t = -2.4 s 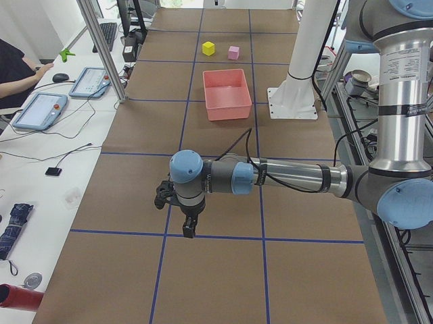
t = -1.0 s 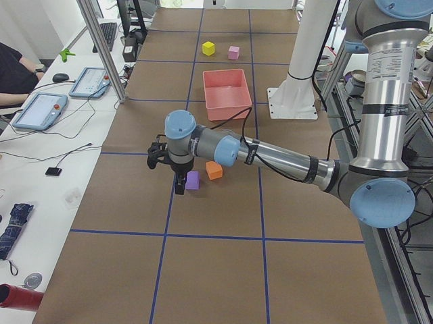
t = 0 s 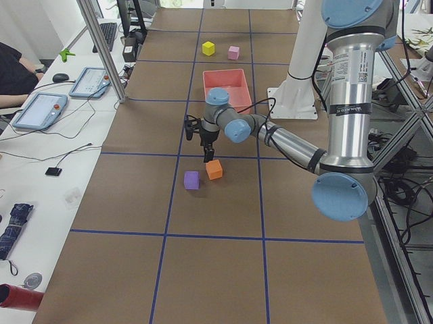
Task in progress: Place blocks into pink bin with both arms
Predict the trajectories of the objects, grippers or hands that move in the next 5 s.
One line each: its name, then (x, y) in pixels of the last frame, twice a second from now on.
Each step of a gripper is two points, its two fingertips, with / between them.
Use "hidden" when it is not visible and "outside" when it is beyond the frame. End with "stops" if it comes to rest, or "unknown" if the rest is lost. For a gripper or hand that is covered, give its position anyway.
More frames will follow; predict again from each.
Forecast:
orange cube: (214, 170) (214, 170) (214, 170) (214, 170) (209, 162) (204, 152) (201, 141) (203, 116) (206, 91) (209, 68) (210, 68)
robot's left gripper: (207, 163)/(204, 148) (215, 171)/(212, 156) (215, 172)/(211, 158) (215, 176)/(211, 162) (216, 172)/(213, 162) (212, 165)/(209, 155) (202, 150)/(199, 139) (196, 115)/(192, 106) (205, 83)/(200, 74) (214, 73)/(208, 65) (214, 73)/(209, 65)
robot's right gripper: (213, 6)/(212, 2) (213, 7)/(212, 2) (213, 7)/(212, 2) (213, 7)/(212, 2) (213, 10)/(211, 5) (210, 12)/(207, 7) (207, 19)/(205, 14) (210, 28)/(211, 23) (218, 38)/(220, 34) (227, 47)/(229, 41) (232, 53)/(233, 46)

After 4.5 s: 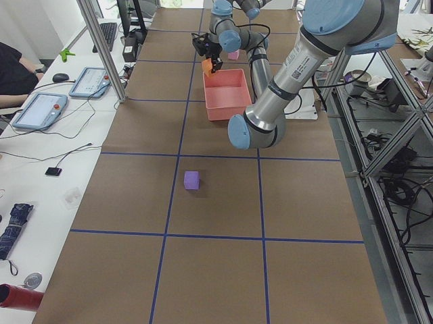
orange cube: (209, 67) (210, 68) (212, 71) (215, 79) (218, 86) stops
pink cube: (233, 53) (233, 53) (233, 53) (233, 53) (232, 53) hidden hidden hidden (220, 61) (222, 76) (223, 90)
robot's left gripper: (213, 73)/(208, 65) (214, 73)/(209, 65) (215, 75)/(209, 67) (215, 75)/(210, 68) (217, 74)/(210, 63) (214, 76)/(209, 64) (200, 99)/(199, 88) (187, 126)/(189, 114) (181, 152)/(185, 138) (172, 173)/(178, 157) (171, 180)/(174, 164)
robot's right gripper: (226, 46)/(229, 41) (232, 53)/(233, 46) (233, 55)/(235, 48) (234, 56)/(235, 49) (233, 55)/(234, 50) (229, 46)/(230, 43) (219, 39)/(220, 38) (216, 45)/(217, 43) (224, 63)/(224, 59) (227, 76)/(227, 71) (227, 78)/(227, 73)

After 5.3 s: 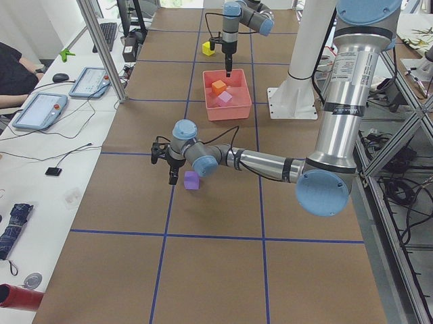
purple cube: (191, 180) (191, 180) (191, 180) (191, 181) (192, 179) (195, 172) (197, 136) (198, 99) (210, 79) (219, 73) (223, 72)
robot's left gripper: (171, 183)/(172, 166) (177, 183)/(178, 166) (185, 186)/(187, 170) (189, 188)/(191, 172) (190, 186)/(192, 176) (192, 177)/(194, 168) (195, 145)/(196, 136) (194, 102)/(194, 93) (209, 80)/(207, 72) (219, 76)/(217, 68) (223, 74)/(221, 67)
robot's right gripper: (228, 78)/(227, 70) (225, 71)/(225, 63) (213, 58)/(215, 51) (205, 43)/(206, 35) (203, 34)/(203, 26) (203, 28)/(202, 20) (208, 27)/(205, 19) (208, 33)/(204, 25) (210, 37)/(203, 31) (212, 39)/(204, 34) (214, 45)/(205, 41)

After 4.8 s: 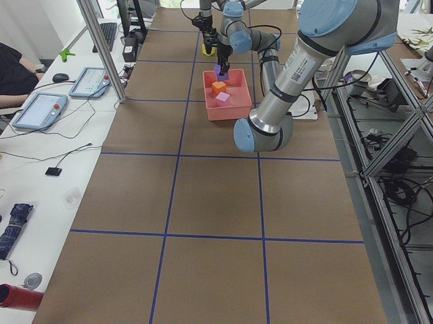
purple cube: (222, 72) (224, 71) (227, 74) (230, 79) (233, 85) (234, 87) (234, 87) hidden hidden hidden (234, 87)
yellow cube: (208, 49) (208, 49) (207, 47) (206, 45) (204, 43) (202, 44) (205, 51) (215, 63) (224, 74) (225, 83) (227, 92)
robot's left gripper: (221, 76)/(219, 68) (224, 74)/(222, 67) (227, 74)/(225, 67) (228, 75)/(225, 62) (224, 72)/(221, 59) (210, 83)/(209, 70) (194, 107)/(197, 96) (184, 127)/(189, 117) (180, 144)/(186, 132) (171, 161)/(182, 150) (168, 180)/(180, 168)
robot's right gripper: (213, 43)/(205, 38) (213, 47)/(205, 42) (213, 48)/(205, 44) (213, 49)/(206, 45) (209, 45)/(205, 42) (203, 43)/(202, 40) (203, 52)/(205, 50) (215, 70)/(217, 67) (224, 76)/(225, 73) (228, 76)/(229, 71) (221, 62)/(222, 55)

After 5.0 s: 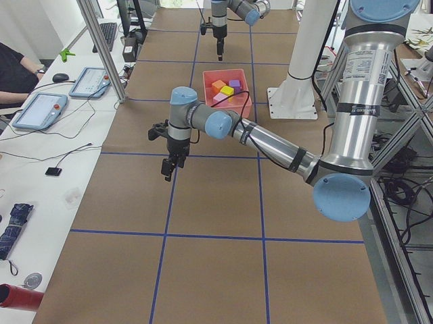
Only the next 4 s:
robot's left gripper: (168, 181)/(180, 169) (168, 189)/(179, 176) (177, 217)/(190, 199) (182, 236)/(193, 213) (188, 239)/(197, 216) stops
robot's right gripper: (220, 60)/(221, 53) (212, 35)/(209, 27) (208, 16)/(206, 9) (210, 10)/(208, 5) (212, 8)/(210, 3) (211, 4)/outside (211, 7)/(211, 2) stops

